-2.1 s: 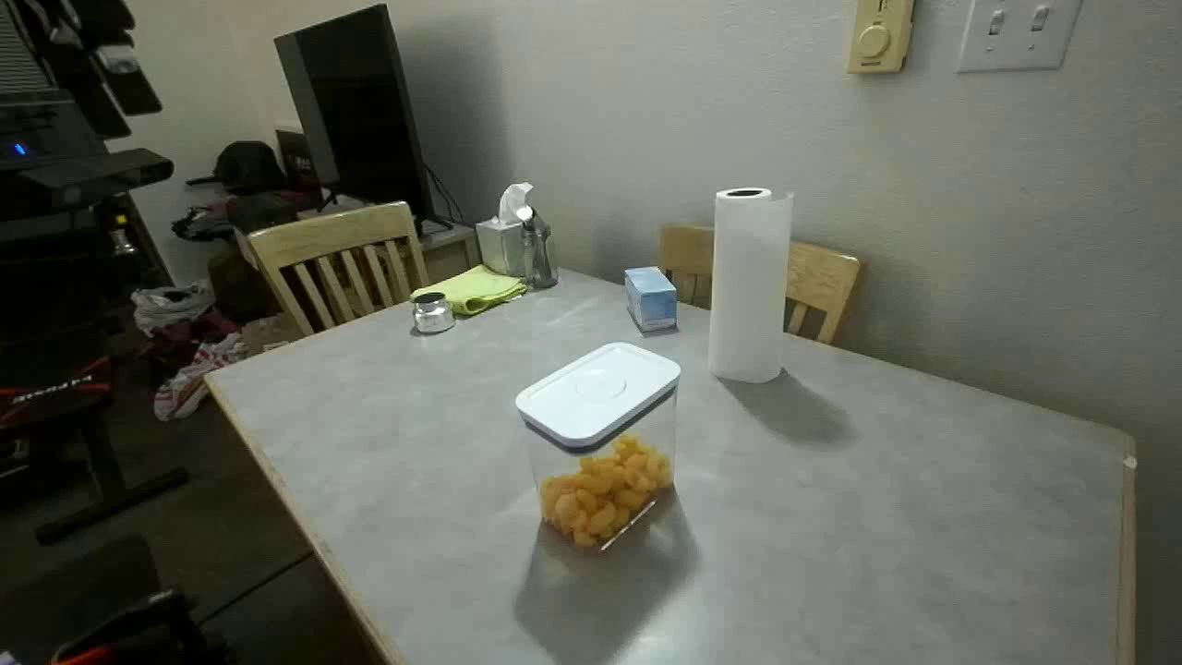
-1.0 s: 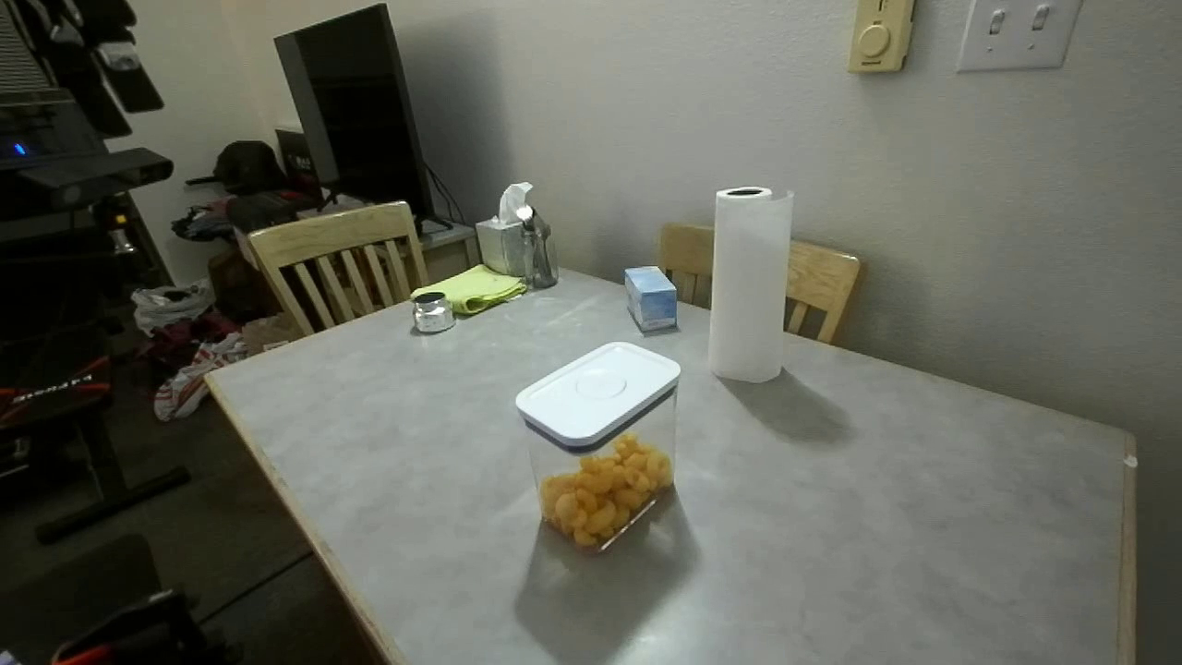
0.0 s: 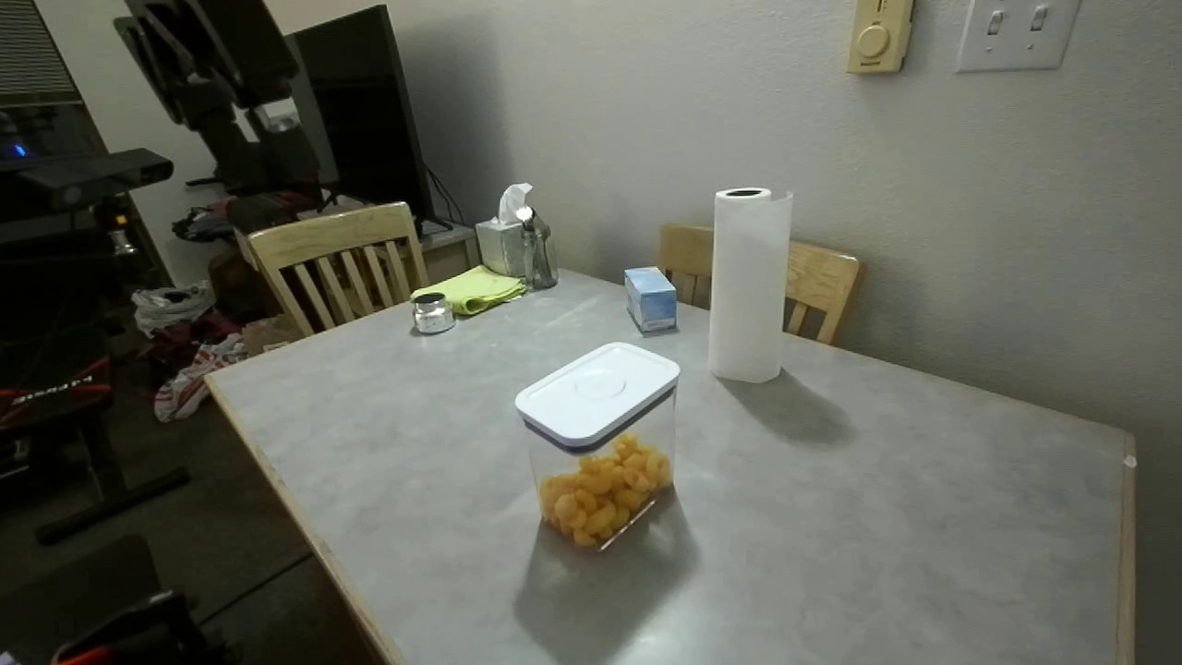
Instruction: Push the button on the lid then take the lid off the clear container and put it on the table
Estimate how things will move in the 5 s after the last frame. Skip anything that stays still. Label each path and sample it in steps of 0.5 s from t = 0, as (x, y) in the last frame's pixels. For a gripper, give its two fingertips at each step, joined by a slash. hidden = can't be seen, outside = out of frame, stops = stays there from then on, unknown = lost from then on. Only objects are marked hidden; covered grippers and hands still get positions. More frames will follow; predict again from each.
gripper: (299, 174)/(250, 181) (310, 175)/(259, 181) (442, 198)/(380, 204) (506, 287)/(434, 261) (514, 287)/(439, 255) (572, 327)/(495, 296) (656, 314)/(577, 288) (672, 305)/(612, 288) (629, 325)/(612, 319) (615, 356)/(615, 356) (589, 364)/(589, 364)

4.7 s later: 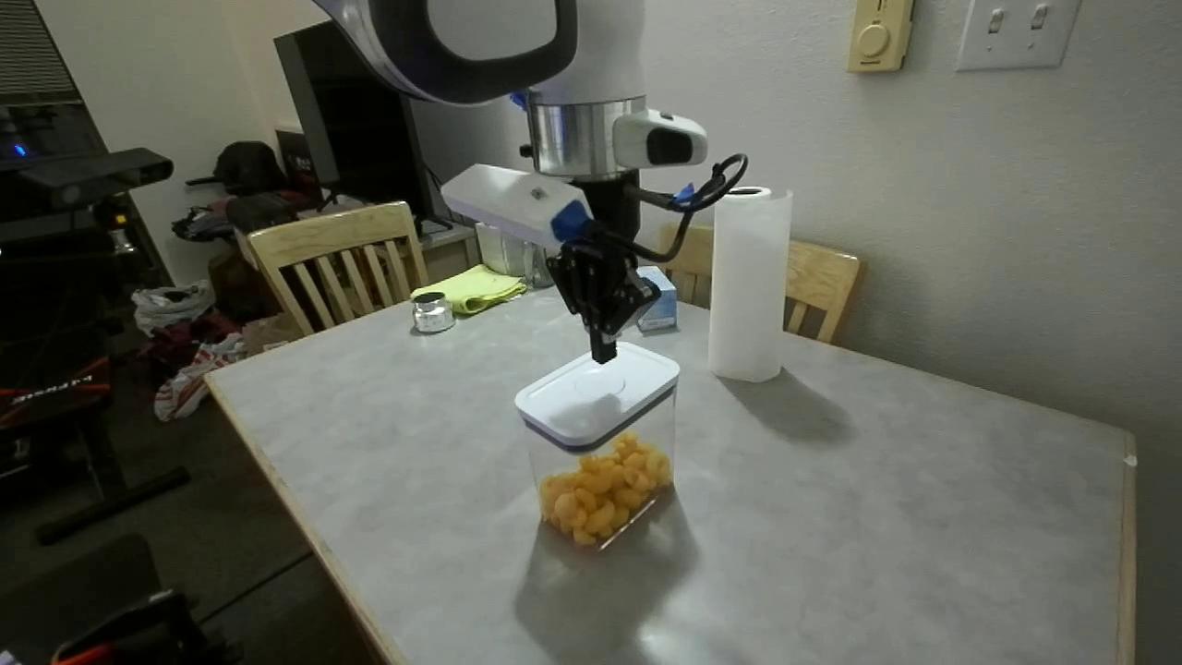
gripper: (605, 360)/(604, 360) (583, 379)/(583, 379) (579, 394)/(578, 394) (585, 390)/(585, 390) (592, 395)/(592, 394) (592, 396)/(591, 396) (595, 398)/(594, 398) (623, 383)/(599, 375) (640, 389)/(574, 367) (646, 400)/(570, 373) (654, 393)/(578, 369)

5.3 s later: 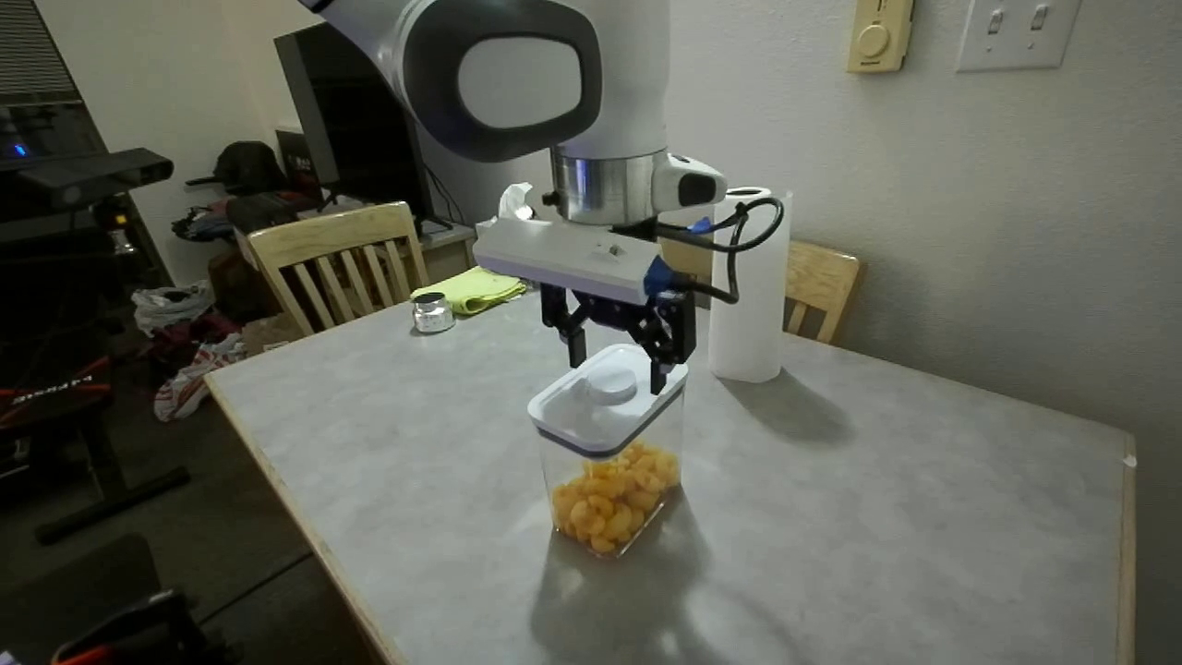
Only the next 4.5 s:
white lid with round button: (608, 397) (609, 395) (611, 383) (624, 307) (593, 284) (571, 313) (568, 368) (550, 411) stops
gripper: (654, 389)/(581, 365) (636, 389)/(587, 374) (640, 382)/(597, 370) (654, 295)/(611, 291) (616, 268)/(577, 266) (589, 300)/(556, 295) (592, 365)/(561, 358) (566, 405)/(537, 397) (563, 411)/(534, 402) (588, 372)/(536, 361)

